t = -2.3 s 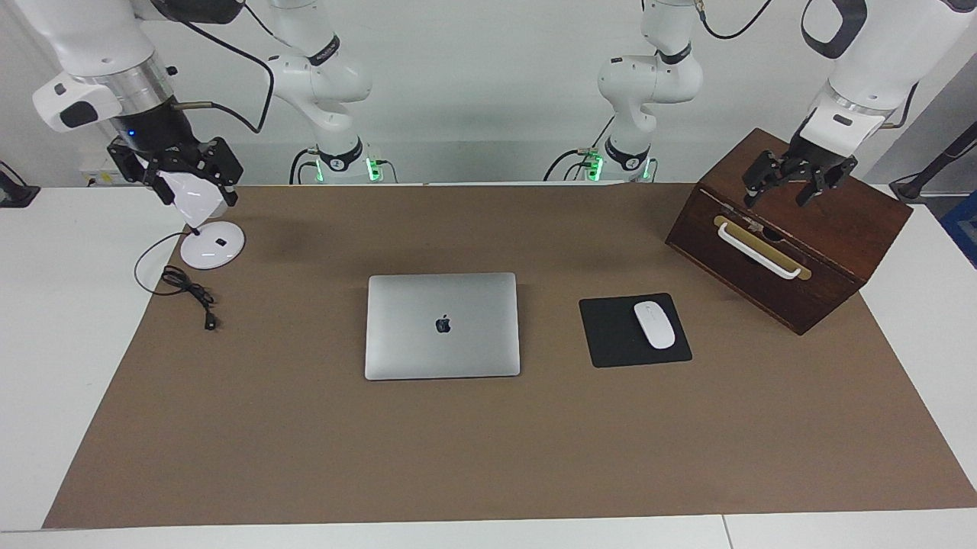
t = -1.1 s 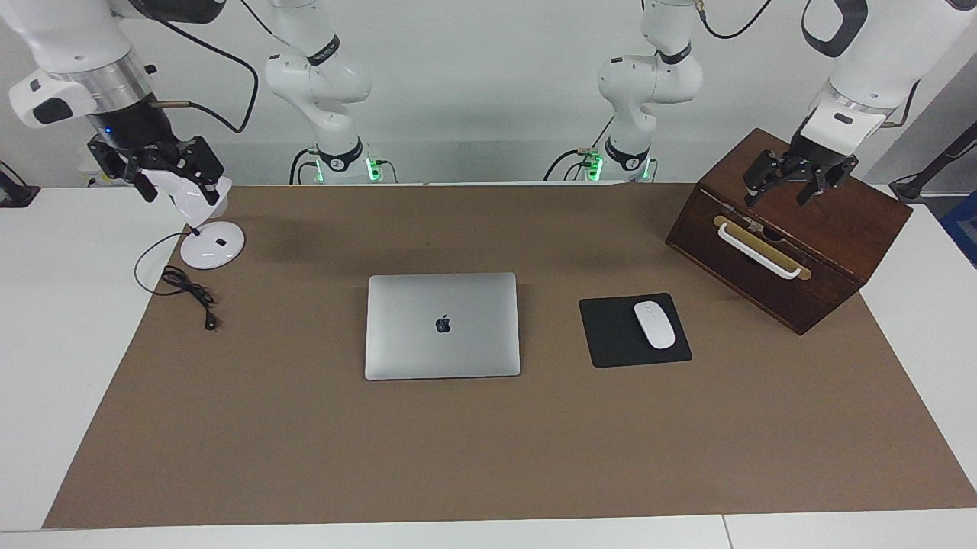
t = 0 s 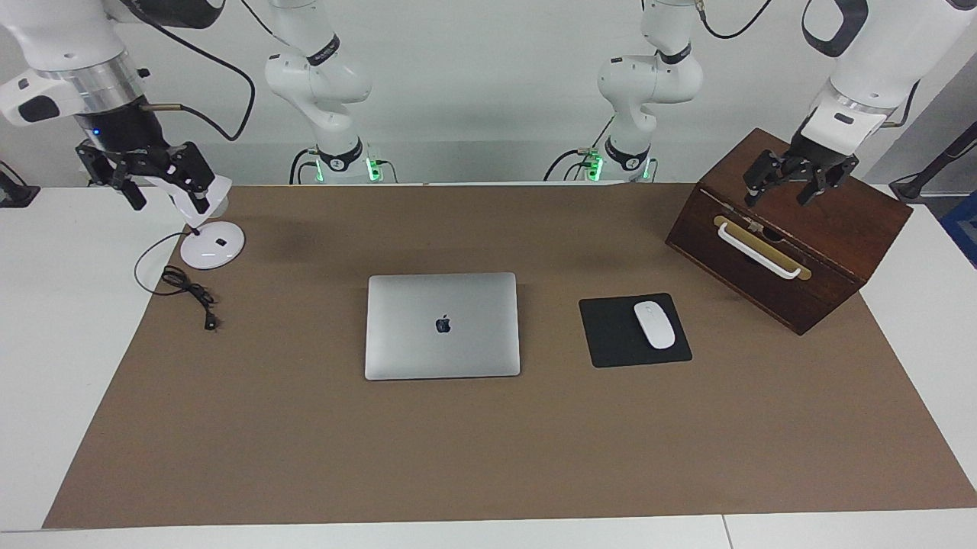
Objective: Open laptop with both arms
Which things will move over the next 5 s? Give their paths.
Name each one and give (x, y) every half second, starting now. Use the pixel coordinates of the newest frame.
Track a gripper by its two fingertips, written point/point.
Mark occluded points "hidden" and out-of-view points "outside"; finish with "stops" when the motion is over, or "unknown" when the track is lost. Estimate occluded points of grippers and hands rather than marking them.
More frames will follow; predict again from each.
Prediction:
robot's left gripper: (752, 203)/(800, 201) (752, 204)/(799, 201) (759, 209)/(786, 206) (776, 212)/(776, 212) (765, 233)/(765, 233) (716, 252)/(717, 252) (671, 255)/(672, 255) (637, 267)/(637, 267) (603, 291)/(604, 291) (577, 303)/(578, 303) (543, 304)/(543, 304)
robot's right gripper: (142, 206)/(201, 210) (144, 240)/(202, 244) (190, 283)/(238, 286) (271, 301)/(305, 303) (372, 293)/(398, 291) (424, 270)/(436, 273) (434, 266)/(444, 271) (435, 270)/(444, 277) stops

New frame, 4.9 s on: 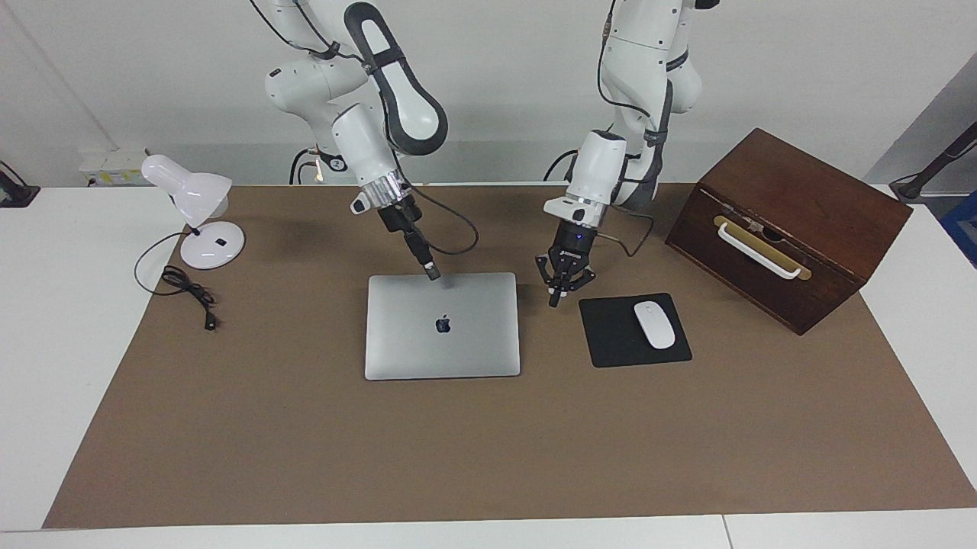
robot's left gripper: (553, 307)/(553, 307) (517, 289)/(517, 290) (514, 283)/(514, 283) (511, 283)/(511, 283) (507, 286)/(507, 286) (505, 297)/(505, 297) stops
robot's right gripper: (431, 268)/(436, 278) (424, 272)/(429, 281) (419, 277)/(424, 287) (419, 280)/(423, 290) (415, 288)/(419, 297) (407, 298)/(412, 305) (407, 303)/(412, 309) (405, 310)/(411, 314) (398, 319)/(401, 323) (389, 328)/(390, 331) (384, 332)/(383, 334)

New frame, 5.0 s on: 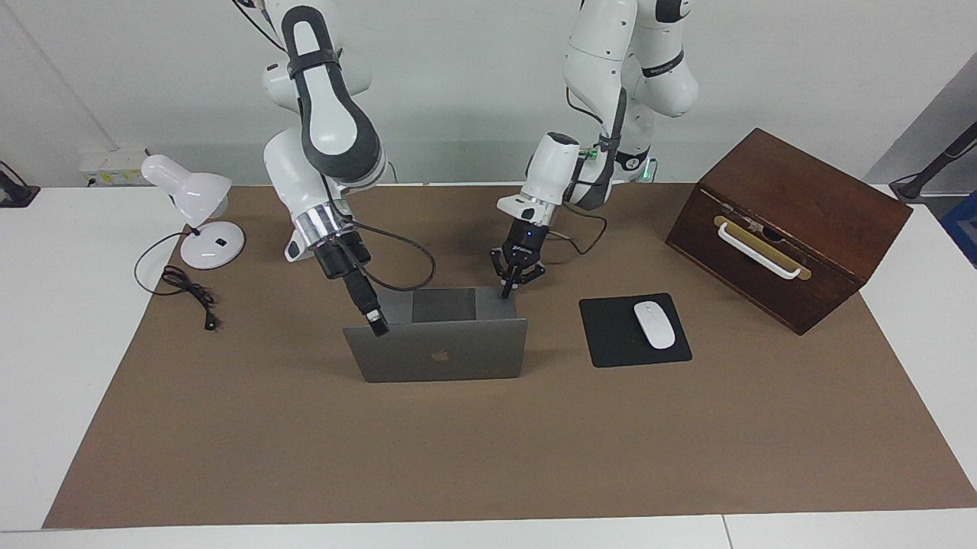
robot's left gripper: (504, 297)/(504, 298) (504, 297)/(504, 298) (504, 298)/(504, 298) (505, 298)/(505, 298) (505, 298)/(506, 298) (506, 298)/(506, 299) (515, 304)/(516, 304) (520, 301)/(520, 301) (548, 297)/(549, 297) (586, 295)/(586, 295) (675, 262)/(675, 262)
robot's right gripper: (384, 332)/(383, 334) (372, 339)/(369, 340) (370, 345)/(367, 347) (367, 355)/(364, 359) (365, 364)/(362, 368) (430, 335)/(435, 333) (434, 315)/(459, 301) (382, 338)/(423, 321) (380, 338)/(422, 322) (362, 348)/(409, 328) (332, 364)/(384, 338)

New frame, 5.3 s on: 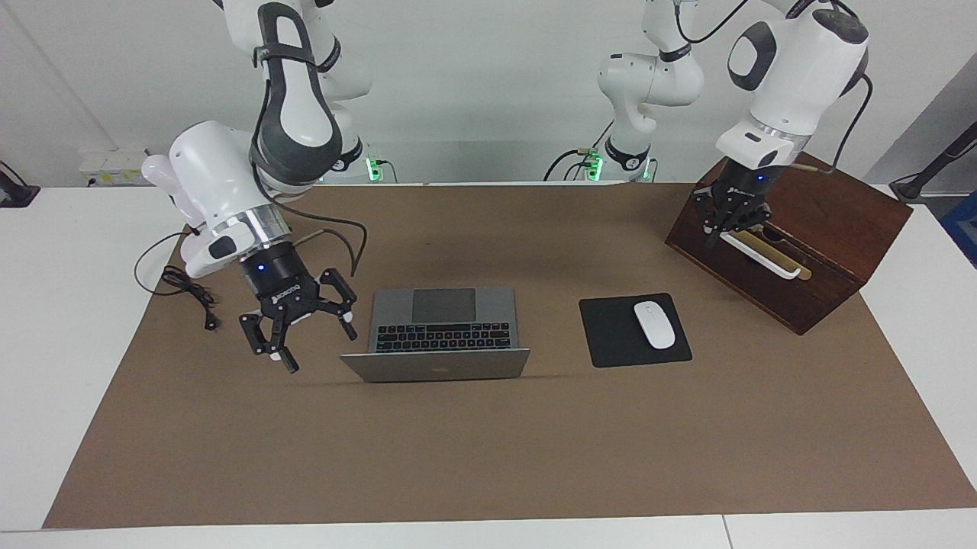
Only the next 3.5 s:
robot's left gripper: (711, 241)/(712, 241) (773, 204)/(780, 205) (763, 194)/(812, 200) (766, 202)/(813, 198) stops
robot's right gripper: (297, 369)/(351, 340) (271, 352)/(326, 320) (263, 307)/(315, 285) (246, 257)/(296, 255) (210, 229)/(262, 231) (212, 211)/(265, 212) stops

